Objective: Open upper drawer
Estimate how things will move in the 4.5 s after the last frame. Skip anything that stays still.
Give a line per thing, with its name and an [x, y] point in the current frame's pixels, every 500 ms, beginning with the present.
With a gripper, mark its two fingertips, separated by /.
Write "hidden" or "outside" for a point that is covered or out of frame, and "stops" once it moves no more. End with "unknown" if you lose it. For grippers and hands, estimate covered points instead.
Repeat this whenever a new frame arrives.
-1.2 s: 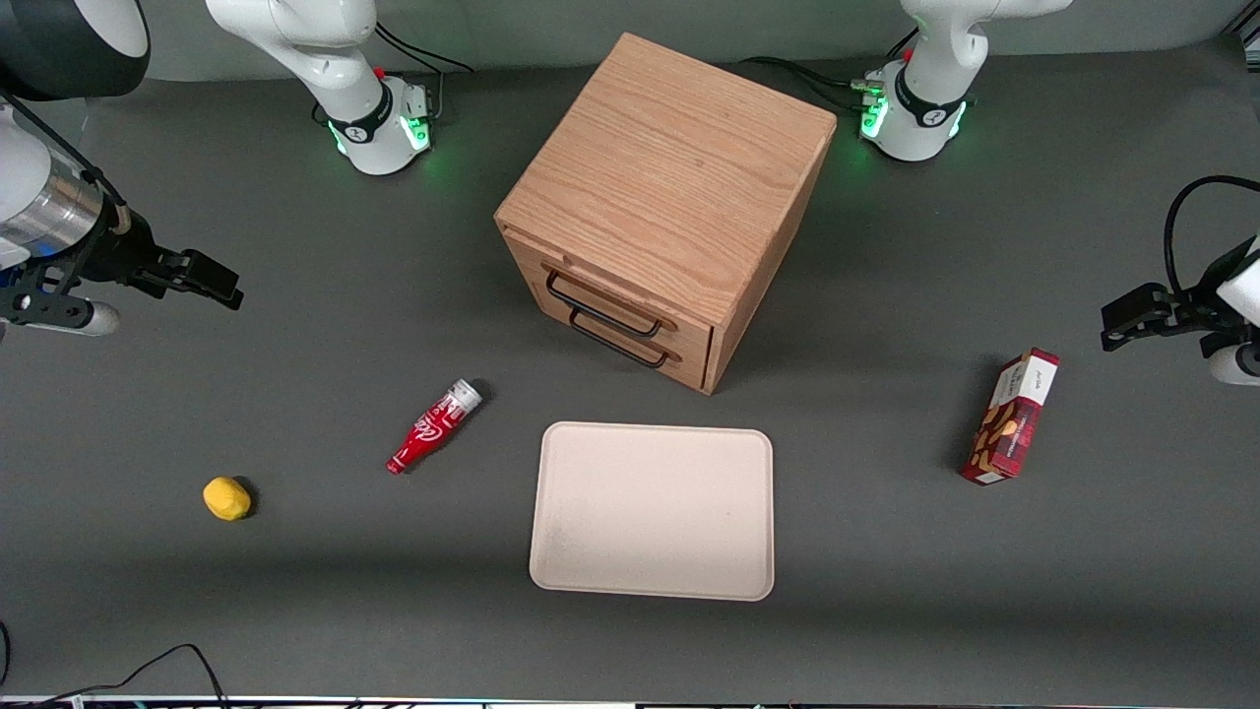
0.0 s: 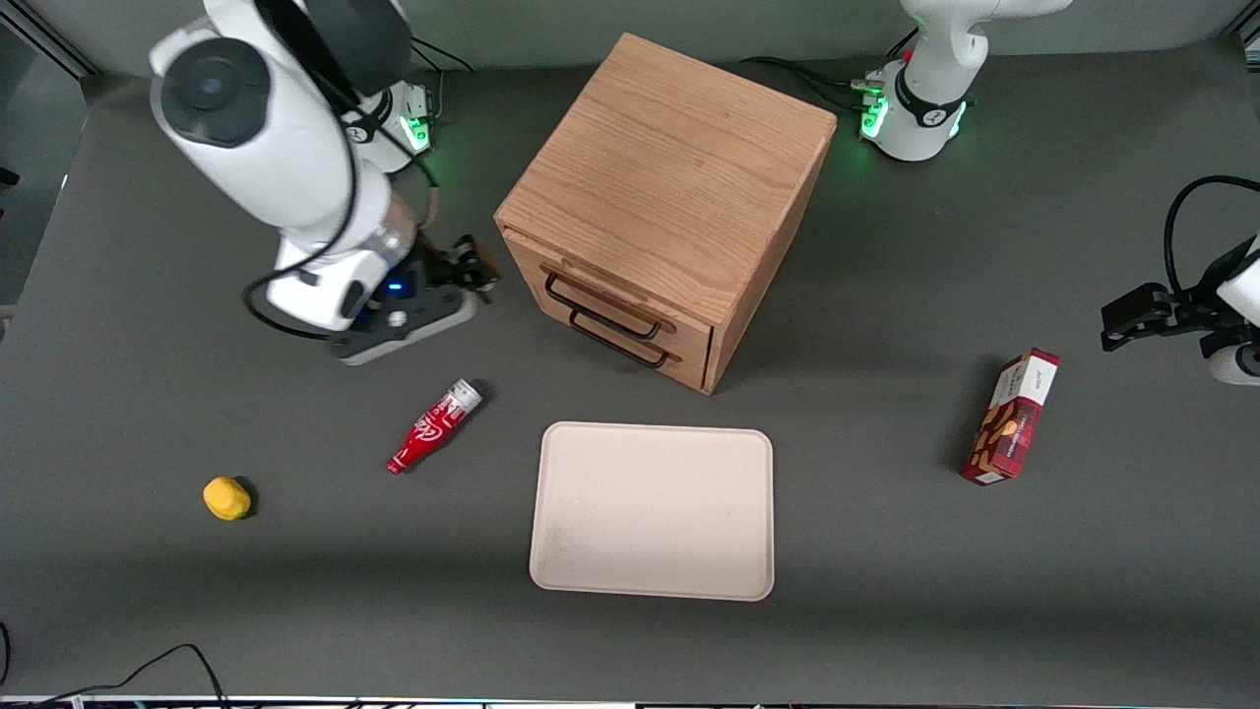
upper wooden drawer: [652, 225] [652, 225] [652, 225] [652, 225] [643, 240] [615, 288] [589, 335] [582, 347] [575, 359] [568, 371]
left gripper: [490, 293]/[492, 262] [551, 285]/[534, 258] [579, 297]/[561, 275] [607, 310]/[588, 293] [599, 329]/[582, 314] [554, 366]/[538, 354] [516, 408]/[500, 396] [447, 415]/[433, 393] [379, 422]/[366, 389] [310, 429]/[298, 386]

